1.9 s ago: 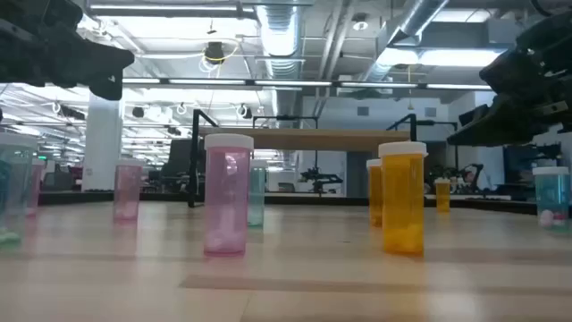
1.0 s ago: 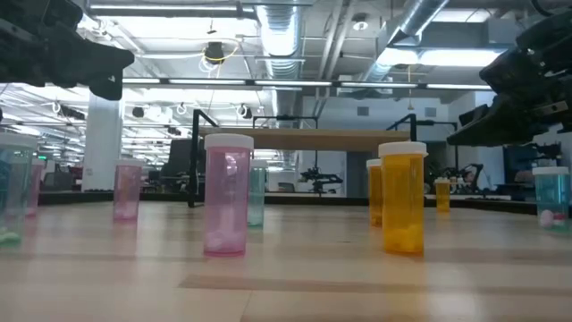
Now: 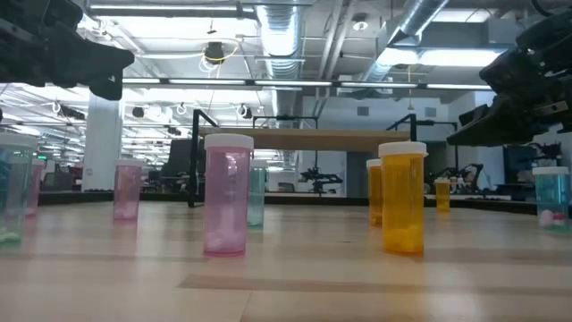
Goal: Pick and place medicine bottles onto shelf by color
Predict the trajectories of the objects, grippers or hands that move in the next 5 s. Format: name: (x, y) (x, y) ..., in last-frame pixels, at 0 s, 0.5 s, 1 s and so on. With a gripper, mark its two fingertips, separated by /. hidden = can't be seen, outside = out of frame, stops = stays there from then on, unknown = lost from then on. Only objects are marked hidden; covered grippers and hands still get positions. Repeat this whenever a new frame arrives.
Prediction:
robot's left gripper: (130, 60)/(130, 60) (130, 60)/(130, 60) (130, 60)/(130, 60) (130, 60)/(130, 60) (130, 60)/(130, 60) (130, 60)/(130, 60) (135, 53)/(135, 53) (148, 60)/(148, 60) (139, 41)/(139, 41) (138, 92)/(141, 88) (125, 123)/(136, 122)

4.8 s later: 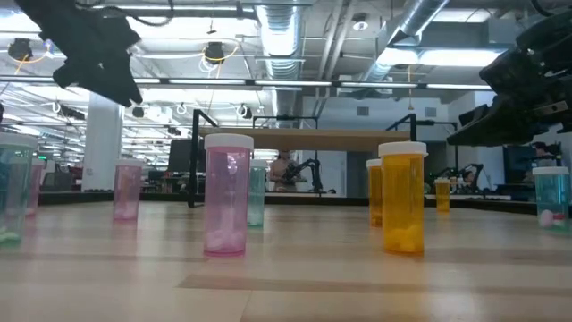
robot's left gripper: (129, 109)/(139, 106) (122, 142)/(134, 141) (124, 149)/(139, 147) (123, 168)/(139, 166) (120, 172)/(135, 172) (131, 155)/(146, 154) (116, 166)/(129, 167) (123, 174)/(136, 174) (119, 185)/(130, 186) stops

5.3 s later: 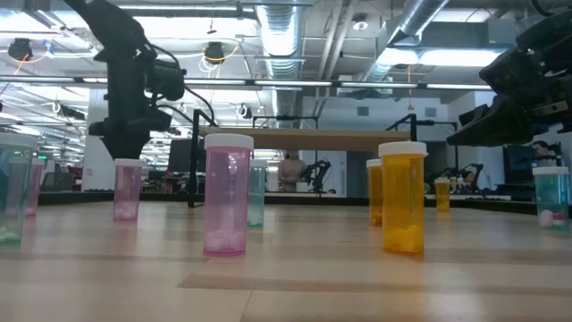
small orange pill bottle: hidden hidden (188, 78) (214, 83) (234, 104) (236, 116) (238, 119) stops
robot's left gripper: (126, 171)/(131, 172) (142, 124)/(147, 124) (174, 82)/(179, 80) (214, 80)/(220, 76) (234, 104)/(238, 103) (232, 117)/(236, 116) (234, 118)/(238, 117) (233, 118)/(238, 117) (231, 119)/(237, 117) (233, 120)/(238, 118) (233, 123)/(239, 121)

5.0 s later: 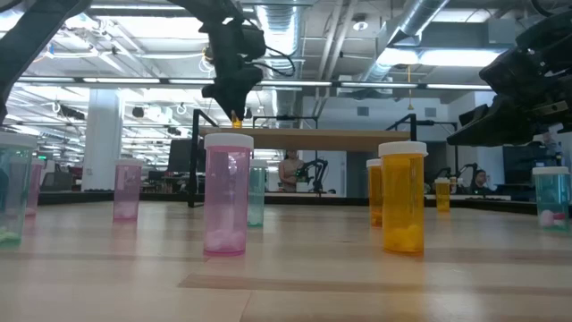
robot's left gripper: (233, 123)/(239, 121) (235, 136)/(240, 135) (232, 134)/(241, 132) (230, 105)/(240, 104) (240, 47)/(248, 43) (222, 2)/outside (197, 16)/outside (194, 42)/(185, 14) (195, 27)/outside stops

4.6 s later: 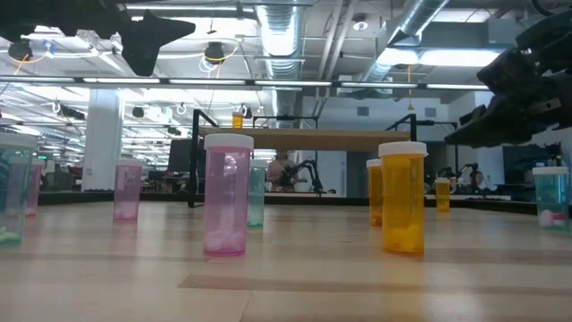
robot's left gripper: (194, 25)/outside (194, 25)/outside (192, 6)/outside outside outside outside outside outside outside (163, 3)/outside (162, 1)/outside
robot's right gripper: (447, 144)/(445, 145) (446, 143)/(444, 144) (432, 94)/(431, 97) (430, 83)/(429, 86) (436, 48)/(431, 56) (419, 55)/(413, 65) (413, 89)/(411, 95) (417, 112)/(416, 117) (429, 107)/(430, 112) (442, 125)/(447, 129) (443, 136)/(454, 141)

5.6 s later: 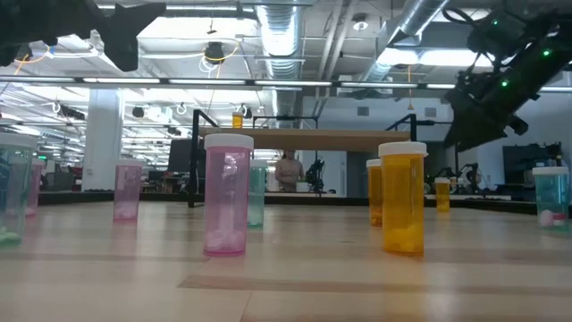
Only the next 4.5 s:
orange pill bottle: (442, 195) (442, 195) (442, 195) (442, 195) (442, 195) (442, 195) (440, 175) (435, 141) (413, 101) (379, 85)
robot's right gripper: (443, 147)/(459, 151) (445, 165)/(461, 169) (441, 162)/(456, 165) (437, 177)/(453, 179) (433, 187)/(447, 188) (433, 186)/(441, 186) (434, 174)/(442, 175) (425, 131)/(434, 133) (409, 88)/(417, 91) (370, 72)/(377, 76)

